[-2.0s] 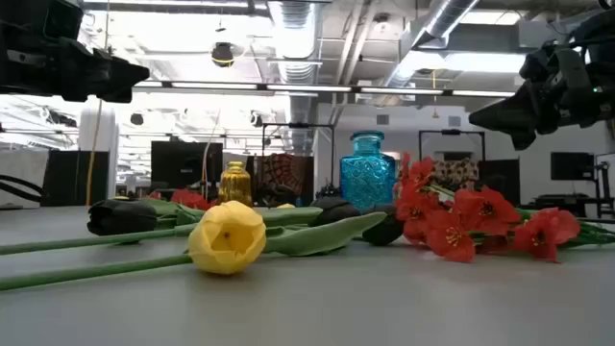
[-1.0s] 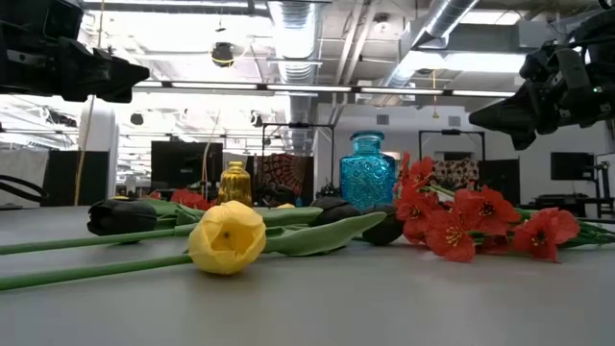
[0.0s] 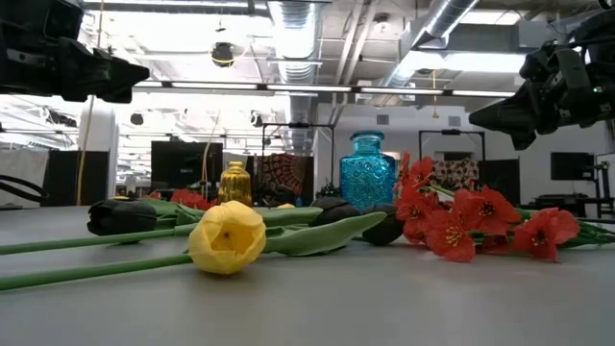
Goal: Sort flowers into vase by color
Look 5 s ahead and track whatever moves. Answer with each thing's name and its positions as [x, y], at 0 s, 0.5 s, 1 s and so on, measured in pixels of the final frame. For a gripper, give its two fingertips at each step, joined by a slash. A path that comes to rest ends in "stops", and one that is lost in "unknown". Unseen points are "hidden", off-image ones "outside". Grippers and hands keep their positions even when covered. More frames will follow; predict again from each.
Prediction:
yellow tulip: [190, 207] [190, 207] [190, 207] [190, 207] [190, 207] [190, 207] [190, 206] [190, 202] [189, 199] [188, 196] [198, 184]
robot's left gripper: [146, 77]/[143, 76] [148, 73]/[146, 72] [161, 86]/[156, 75] [164, 92]/[158, 68] [181, 107]/[175, 91] [177, 147]/[165, 141] [166, 193]/[150, 194] [156, 227]/[143, 232] [154, 212]/[151, 212] [164, 196]/[164, 196] [170, 187]/[170, 187]
robot's right gripper: [471, 124]/[470, 126] [471, 124]/[470, 126] [471, 124]/[470, 126] [471, 124]/[470, 126] [470, 124]/[470, 125] [468, 104]/[467, 109] [470, 99]/[465, 111] [470, 96]/[465, 109] [469, 61]/[464, 75] [446, 49]/[442, 62] [398, 45]/[397, 56]

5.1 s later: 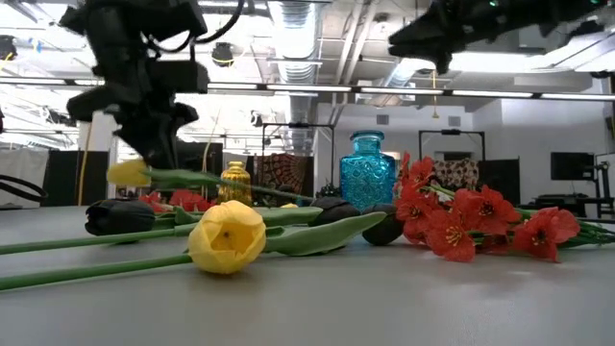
yellow tulip: [200, 181] [235, 101] [248, 93] [251, 92] [253, 91] [255, 90] [276, 75] [301, 56] [296, 58] [290, 59] [288, 59]
robot's left gripper: [174, 177]/[174, 177] [219, 106]/[219, 106] [225, 97]/[225, 97] [229, 95]/[229, 95] [230, 94]/[230, 94] [245, 78]/[243, 77] [233, 25]/[229, 18] [257, 56]/[257, 46] [270, 31]/[275, 17] [264, 48]/[270, 33] [263, 53]/[269, 37]
robot's right gripper: [389, 42]/[389, 53] [342, 27]/[342, 38] [293, 17]/[293, 28] [274, 73]/[277, 79] [286, 85]/[287, 89] [285, 85]/[285, 86] [294, 77]/[294, 78] [301, 46]/[302, 47] [291, 45]/[292, 46] [264, 55]/[265, 56] [269, 58]/[271, 59]

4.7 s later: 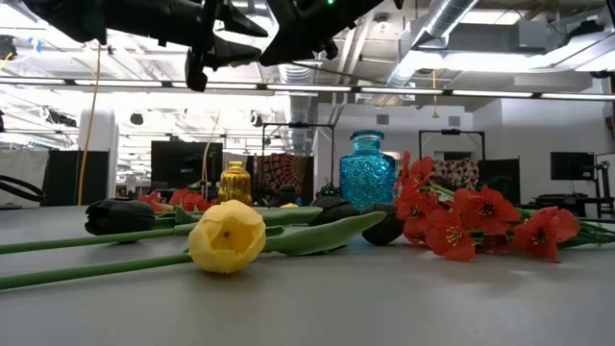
yellow tulip: [288, 60] [288, 59] [287, 58] [283, 58] [274, 58] [257, 60] [251, 57] [233, 71] [227, 76] [224, 78] [223, 83]
robot's left gripper: [262, 55]/[268, 40] [262, 54]/[268, 38] [256, 59]/[264, 45] [258, 56]/[264, 44] [263, 47]/[263, 46] [261, 56]/[261, 56] [256, 49]/[256, 49] [231, 56]/[231, 56] [231, 59]/[231, 59] [223, 47]/[223, 47] [225, 62]/[225, 62]
robot's right gripper: [264, 55]/[265, 55] [278, 60]/[279, 60] [271, 51]/[273, 51] [266, 49]/[267, 49] [265, 50]/[268, 51] [289, 40]/[298, 42] [365, 33]/[371, 38] [387, 81]/[393, 86] [387, 91]/[393, 95] stops

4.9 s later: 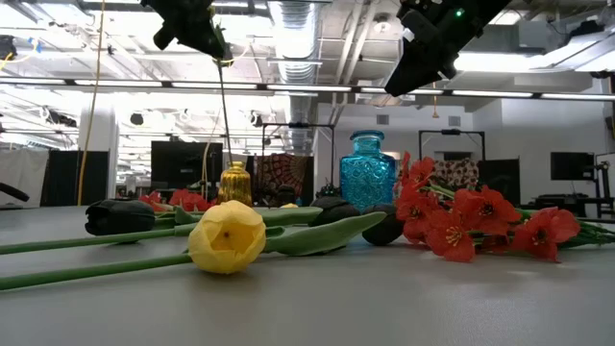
yellow tulip: [222, 79] [228, 98] [234, 117] [216, 115] stops
robot's left gripper: [223, 57]/[223, 57] [234, 86]/[234, 86] [232, 94]/[238, 92] [213, 80]/[219, 79] [218, 58]/[224, 56] [247, 34]/[249, 26] [257, 52]/[260, 44] [254, 157]/[258, 164] [236, 201]/[240, 212] [237, 213]/[240, 222] [238, 218]/[239, 218]

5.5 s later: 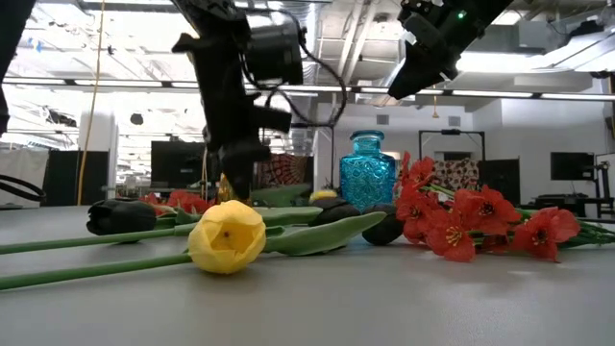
yellow tulip: [236, 199] [242, 116] [261, 77] [270, 57] [270, 60] [275, 76] [277, 82] [274, 80] [273, 92] [268, 107] [261, 119]
robot's left gripper: [244, 196]/[244, 197] [256, 117]/[256, 117] [279, 56]/[279, 56] [280, 48]/[280, 48] [277, 55]/[277, 55] [280, 70]/[280, 70] [287, 86]/[287, 86] [278, 70]/[278, 70] [280, 86]/[280, 86] [280, 96]/[280, 96] [275, 99]/[280, 100]

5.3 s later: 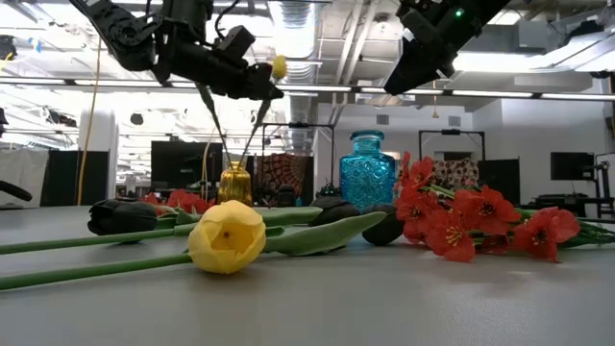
black tulip: [183, 219] [183, 219] [183, 219] [183, 219] [181, 219] [178, 219] [185, 220] [195, 221] [224, 149] [253, 77] [271, 34]
yellow tulip: [229, 235] [229, 235] [229, 235] [229, 235] [229, 235] [229, 235] [236, 235] [246, 234] stops
black tulip: [192, 230] [192, 230] [192, 230] [192, 230] [192, 230] [192, 230] [198, 230] [206, 230] stops
black tulip: [235, 247] [235, 247] [235, 247] [235, 247] [235, 247] [235, 247] [241, 246] [248, 245] stops
bunch of red flowers: [187, 206] [187, 206] [187, 206] [187, 206] [187, 206] [187, 206] [162, 208] [130, 211] [121, 212] [113, 212] [108, 212]
robot's left gripper: [275, 93]/[284, 95] [267, 48]/[276, 46] [259, 36]/[262, 32] [241, 94]/[230, 91] [203, 182]/[179, 185] [205, 218]/[176, 225] [192, 224]/[174, 227] [183, 225]/[183, 226] [202, 187]/[201, 187] [251, 80]/[250, 80] outside

